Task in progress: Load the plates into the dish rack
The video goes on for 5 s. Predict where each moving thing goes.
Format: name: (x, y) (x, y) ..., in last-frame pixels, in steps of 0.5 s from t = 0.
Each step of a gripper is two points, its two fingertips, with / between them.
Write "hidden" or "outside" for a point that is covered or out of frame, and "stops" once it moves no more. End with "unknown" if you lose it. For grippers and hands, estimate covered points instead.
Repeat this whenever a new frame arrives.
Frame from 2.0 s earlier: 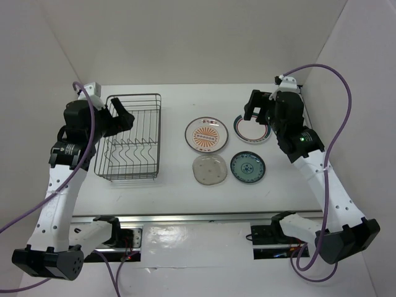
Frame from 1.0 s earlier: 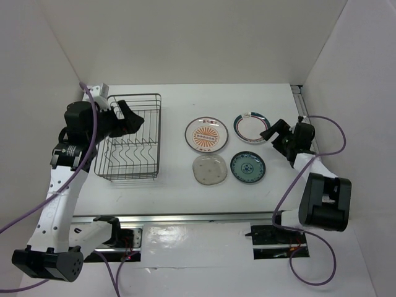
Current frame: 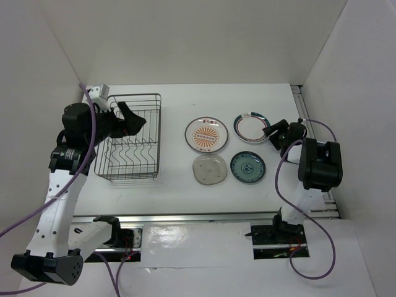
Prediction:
white plate with green and red rim: (252, 127) (251, 127) (251, 126) (237, 102) (196, 122) (175, 130) (166, 125) (120, 116) (126, 126) (131, 133) (135, 136)
robot's left gripper: (125, 121)/(144, 119) (125, 121)/(144, 119) (126, 121)/(145, 119) (134, 122)/(151, 122) (139, 122)/(155, 122) (150, 125)/(156, 126) (150, 124)/(151, 124) (105, 121)/(106, 121) (114, 128)/(114, 128) (117, 132)/(118, 132) (121, 134)/(122, 134)
robot's right gripper: (264, 129)/(271, 138) (266, 133)/(267, 134) (267, 131)/(267, 131) (258, 107)/(258, 107) (211, 123)/(211, 123) (195, 121)/(195, 121) (186, 123)/(190, 119) (188, 125)/(201, 122) (210, 123)/(227, 122) (213, 123)/(230, 122) (215, 125)/(231, 124)

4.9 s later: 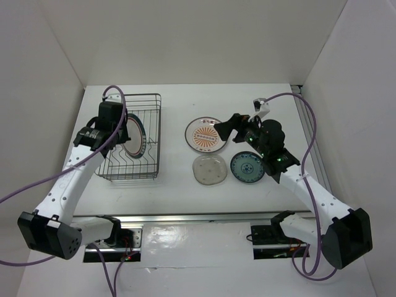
white plate with green and red rim: (134, 135) (138, 139) (144, 145) stops
orange sunburst plate: (207, 135) (207, 135) (207, 135) (207, 135) (207, 135) (207, 135) (206, 135) (203, 136) (201, 114) (179, 119) (168, 128)
robot's left gripper: (121, 134)/(121, 134) (125, 137)/(126, 136) (121, 138)/(138, 136) (123, 129)/(145, 127) (128, 130)/(149, 129) (129, 130)/(149, 129) (131, 129)/(151, 129) (131, 129)/(151, 129) (133, 129)/(152, 129) (136, 129)/(154, 129) (148, 128)/(149, 128)
robot's right gripper: (215, 124)/(232, 123) (215, 127)/(231, 126) (216, 129)/(232, 129) (233, 139)/(250, 144) (230, 133)/(244, 137) (220, 129)/(231, 132) (219, 131)/(224, 133) (220, 134)/(220, 134) (221, 115)/(221, 115) (198, 113)/(198, 113) (188, 122)/(188, 122)

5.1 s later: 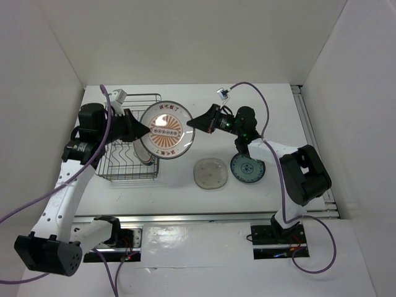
orange sunburst plate: (166, 130) (114, 120) (98, 129) (115, 133) (122, 135) (125, 136) (128, 137) (135, 140) (139, 144) stops
robot's left gripper: (147, 128)/(148, 128) (97, 127)/(98, 127) (83, 136)/(85, 135) (100, 137)/(102, 137) (108, 137)/(109, 137) (111, 138)/(112, 137) (113, 138)/(117, 138) (108, 137)/(130, 132) (108, 136)/(130, 130) (111, 135)/(132, 130) (112, 135)/(134, 130)
robot's right gripper: (187, 122)/(188, 122) (186, 123)/(193, 120) (192, 126)/(200, 123) (198, 128)/(206, 125) (201, 129)/(208, 126) (203, 131)/(210, 128) (205, 131)/(212, 129) (207, 131)/(214, 128) (220, 130)/(234, 132) (241, 163)/(257, 171) (248, 176)/(261, 189)

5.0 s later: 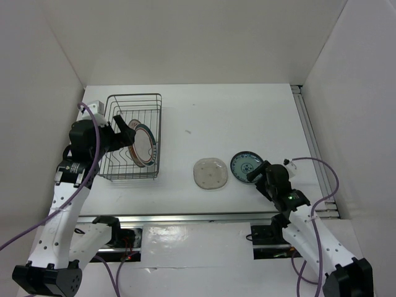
blue floral plate: (247, 167) (247, 167) (243, 165) (243, 159) (216, 139) (171, 149) (171, 148) (173, 148) (166, 141) (145, 131) hidden
robot's left gripper: (112, 135)/(134, 130) (114, 135)/(135, 130) (115, 135)/(136, 131) (118, 135)/(138, 132) (136, 135)/(153, 136) (146, 137)/(159, 140) (137, 133)/(154, 135) (135, 132)/(152, 134) (146, 134)/(156, 137) (139, 133)/(142, 133) (60, 117)/(63, 116)
robot's right gripper: (248, 174)/(261, 187) (250, 172)/(258, 183) (254, 177)/(254, 178) (258, 172)/(258, 172) (232, 145)/(232, 145) (188, 143)/(188, 143) (191, 141)/(191, 141) (193, 143)/(193, 143) (184, 136)/(184, 136) (178, 136)/(189, 130) (186, 138)/(199, 132)

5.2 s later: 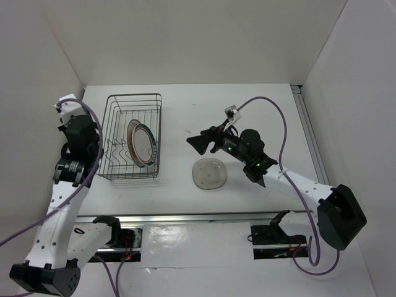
blue floral plate: hidden hidden (116, 133) (121, 140) (127, 147) stops
clear glass plate: (209, 174) (209, 174) (209, 174) (209, 174) (209, 174) (209, 174) (208, 174) (200, 157) (184, 124) (173, 130) (167, 131)
robot's left gripper: (73, 126)/(76, 124) (97, 132)/(99, 132) (105, 135)/(107, 134) (106, 138)/(113, 137) (97, 139)/(119, 132) (115, 123)/(136, 123) (116, 125)/(137, 125) (126, 126)/(145, 127) (145, 130)/(158, 132) (144, 130)/(157, 131) (149, 131)/(151, 131)
robot's right gripper: (188, 138)/(201, 132) (192, 146)/(205, 140) (195, 146)/(208, 139) (197, 145)/(210, 138) (205, 145)/(221, 143) (218, 163)/(234, 166) (219, 169)/(226, 170) (220, 163)/(220, 163) (199, 120)/(199, 120) (187, 124)/(187, 124) (184, 124)/(184, 124)

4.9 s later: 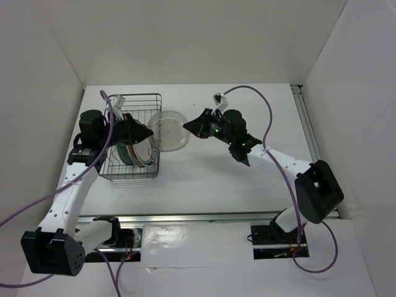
clear glass plate: (169, 131) (160, 129) (108, 110) hidden hidden hidden hidden hidden hidden (112, 148) (112, 148)
robot's left gripper: (150, 131)/(152, 131) (141, 126)/(142, 126) (69, 116)/(71, 115) (67, 129)/(69, 128) (77, 138)/(79, 138) (84, 137)/(86, 136) (85, 140)/(87, 139) (86, 144)/(97, 140) (77, 141)/(100, 131) (92, 138)/(116, 130) (95, 147)/(118, 141)
robot's right gripper: (184, 125)/(184, 125) (173, 128)/(184, 127) (186, 122)/(198, 121) (202, 130)/(213, 130) (206, 130)/(216, 129) (209, 130)/(218, 129) (210, 130)/(219, 129) (210, 130)/(219, 129) (211, 130)/(222, 129) (222, 112)/(245, 112) (246, 127)/(273, 126)

